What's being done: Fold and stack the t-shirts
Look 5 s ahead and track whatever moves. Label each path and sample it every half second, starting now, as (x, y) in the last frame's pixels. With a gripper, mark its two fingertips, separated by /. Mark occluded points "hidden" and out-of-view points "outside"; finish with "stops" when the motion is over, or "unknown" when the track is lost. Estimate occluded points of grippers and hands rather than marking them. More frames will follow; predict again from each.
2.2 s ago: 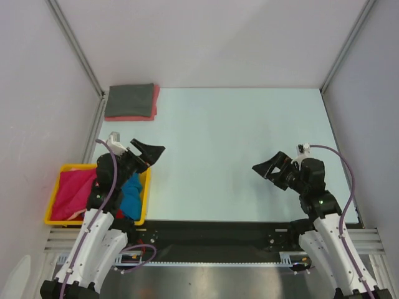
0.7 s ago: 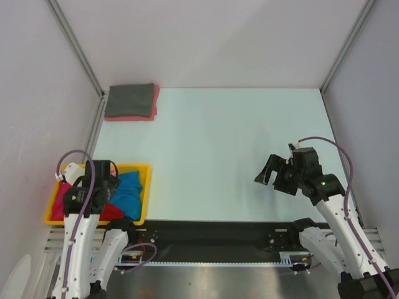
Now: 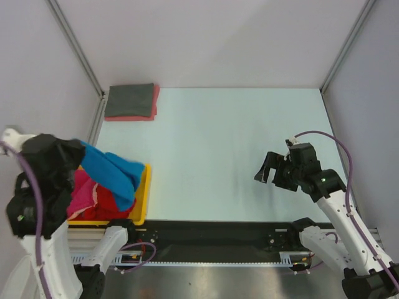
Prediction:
blue t-shirt: (115, 174) (86, 141) (121, 116) (196, 151) (199, 174) (207, 174) (214, 174) (214, 174) (213, 173) (226, 165) (260, 165)
red t-shirt: (110, 204) (114, 203) (122, 202) stops
robot's left gripper: (77, 140)/(77, 140) (25, 64)/(25, 64) outside (205, 77)/(205, 77) (195, 140)/(195, 140) (231, 150)/(248, 153) (178, 161)/(197, 160) (177, 176)/(188, 175) (179, 173)/(179, 173) (165, 142)/(165, 142) (171, 109)/(171, 109)
robot's right gripper: (256, 177)/(275, 183) (256, 177)/(275, 183) (254, 177)/(273, 183) (249, 166)/(268, 173) (228, 173)/(243, 177) (265, 153)/(281, 165) (241, 161)/(259, 169) (217, 154)/(230, 155) (225, 158)/(225, 158) (250, 134)/(250, 134) (276, 109)/(276, 109)

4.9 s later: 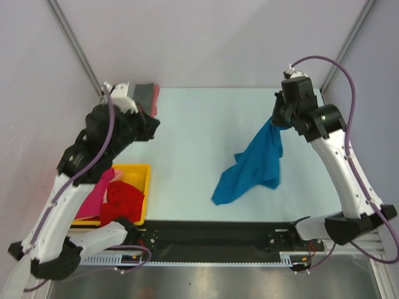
blue t-shirt: (254, 166) (274, 161) (276, 166) (276, 168) (275, 169) (269, 165) (238, 115) (211, 178) stops
robot's left gripper: (159, 121)/(159, 121) (196, 143)/(212, 144) (241, 178)/(251, 180) (252, 180)/(259, 181) (249, 181)/(257, 183) (234, 163)/(234, 163) (183, 75)/(183, 75) (142, 159)/(163, 154) (198, 164)/(216, 165) (217, 151)/(235, 151) (225, 146)/(229, 147)
robot's right gripper: (275, 117)/(275, 117) (277, 139)/(277, 139) (288, 144)/(288, 144) (295, 147)/(295, 147) (293, 149)/(293, 149) (296, 149)/(296, 149) (289, 103)/(289, 103) (254, 203)/(271, 205) (262, 164)/(277, 171) (263, 165)/(277, 174) (260, 160)/(273, 170)

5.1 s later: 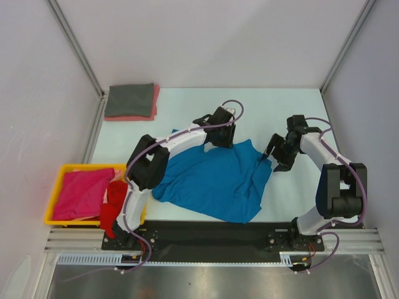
blue t-shirt: (211, 178) (211, 178) (211, 178) (211, 178) (211, 178) (211, 178) (203, 172) (185, 175) stops
robot's left gripper: (225, 146)/(232, 147) (227, 152)/(234, 153) (228, 152)/(233, 152) (223, 153)/(223, 153) (212, 145)/(212, 145) (185, 158)/(185, 158) (138, 162)/(138, 162) (86, 170)/(86, 170) (107, 175)/(107, 175) (107, 175)/(107, 175) (99, 171)/(99, 171)
robot's right gripper: (261, 161)/(273, 170) (261, 161)/(273, 170) (257, 162)/(271, 171) (257, 164)/(270, 172) (260, 167)/(268, 171) (275, 171)/(275, 171) (264, 176)/(265, 176) (258, 180)/(267, 185) (232, 191)/(243, 196) (224, 182)/(233, 185) (234, 182)/(234, 182)

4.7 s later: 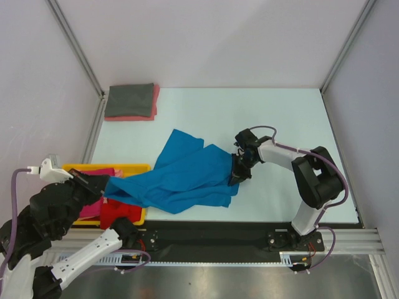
blue t-shirt: (181, 178) (185, 177) (188, 177) (190, 179) (190, 177) (188, 173) (187, 169) (200, 174) (217, 186) (237, 195) (252, 175)
robot's left gripper: (107, 174)/(107, 174) (93, 172)/(93, 172) (108, 175)/(108, 175) (126, 171)/(126, 171) (131, 168)/(131, 168) (126, 171)/(126, 171) (116, 152)/(116, 152) (113, 87)/(113, 87) outside (213, 71)/(213, 71) (209, 98)/(209, 98)
robot's right gripper: (229, 184)/(229, 184) (245, 178)/(245, 178) (247, 172)/(255, 175) (255, 205)/(262, 209) (253, 202)/(259, 209) (248, 201)/(252, 206) (263, 178)/(263, 178) (302, 112)/(302, 112) (377, 135)/(377, 135) (304, 121)/(304, 121) (308, 130)/(308, 130)

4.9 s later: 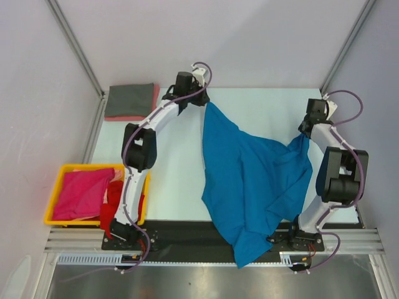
blue t-shirt: (254, 182) (238, 127) (223, 103) (216, 147) (233, 176) (237, 168) (242, 161) (244, 164) (244, 170) stops
robot's left gripper: (210, 99)/(210, 99) (199, 67)/(199, 67) (109, 38)/(109, 38) (99, 37)/(99, 37) (192, 90)/(192, 90) (198, 81)/(198, 81) (200, 89)/(200, 89) (209, 107)/(209, 107) (200, 134)/(200, 134) (199, 138)/(199, 138) (198, 142)/(198, 142)
robot's right gripper: (308, 131)/(308, 131) (321, 103)/(321, 103) (357, 92)/(357, 92) (343, 84)/(343, 84) (306, 121)/(306, 121) (310, 106)/(310, 106) (309, 103)/(309, 103) (313, 122)/(313, 122) (318, 129)/(318, 129) (317, 137)/(317, 137) (318, 141)/(318, 141)

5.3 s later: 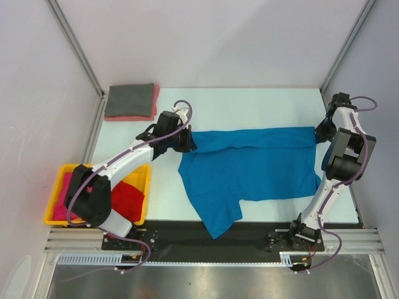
blue t-shirt: (244, 171) (244, 171) (244, 171) (244, 171) (244, 171) (242, 170) (233, 155) stops
robot's left gripper: (196, 148)/(196, 148) (184, 152)/(197, 154) (174, 133)/(189, 131) (180, 137)/(193, 134) (181, 140)/(191, 137) (182, 135)/(182, 135) (169, 117)/(173, 115) (160, 128)/(173, 124) (175, 139)/(182, 136) (179, 142)/(191, 140) (183, 146)/(195, 145)
robot's right gripper: (319, 143)/(319, 143) (320, 144)/(325, 148) (316, 133)/(324, 139) (310, 128)/(318, 133) (309, 128)/(316, 132) (308, 127)/(308, 127) (291, 112)/(294, 114) (309, 121)/(314, 125) (296, 135)/(298, 136) (297, 129)/(302, 131) (221, 106)/(226, 107)

